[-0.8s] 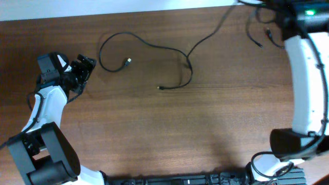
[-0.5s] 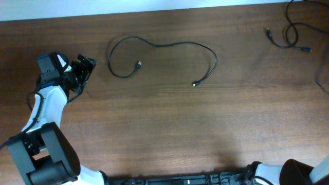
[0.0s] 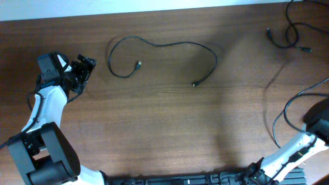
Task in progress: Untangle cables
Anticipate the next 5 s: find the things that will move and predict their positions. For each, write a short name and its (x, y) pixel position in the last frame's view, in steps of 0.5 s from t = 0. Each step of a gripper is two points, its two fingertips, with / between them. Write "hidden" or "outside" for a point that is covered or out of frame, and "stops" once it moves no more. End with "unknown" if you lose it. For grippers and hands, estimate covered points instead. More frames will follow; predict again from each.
black cable with silver plug: (160, 57) (160, 57) (160, 57) (160, 57) (160, 57) (170, 55) (218, 47) (249, 41) (239, 37) (229, 33) (225, 31)
black cable with dark plugs: (290, 100) (291, 109) (298, 109) (306, 97) (304, 92) stops
robot's right gripper: outside (288, 87)/(311, 102) (270, 125)/(269, 146) (279, 140)/(275, 150) (316, 78)/(321, 88) (196, 55)/(219, 51) (226, 44)/(226, 44) (240, 39)/(240, 39) (231, 26)/(231, 26) (232, 14)/(263, 12) (274, 88)/(317, 85)

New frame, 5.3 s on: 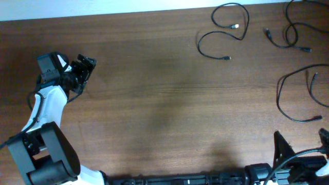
robot's left gripper: (87, 80)/(96, 61) (87, 80)/(96, 61) (87, 80)/(96, 61) (87, 80)/(96, 61) (104, 84)/(117, 66) (117, 73)/(140, 65) (86, 97)/(116, 96) (77, 117)/(103, 111) (73, 108)/(100, 102) (87, 109)/(115, 109) (87, 109)/(115, 109)
robot's right gripper: (276, 131)/(318, 128) (246, 95)/(277, 94) (236, 99)/(263, 98) stops

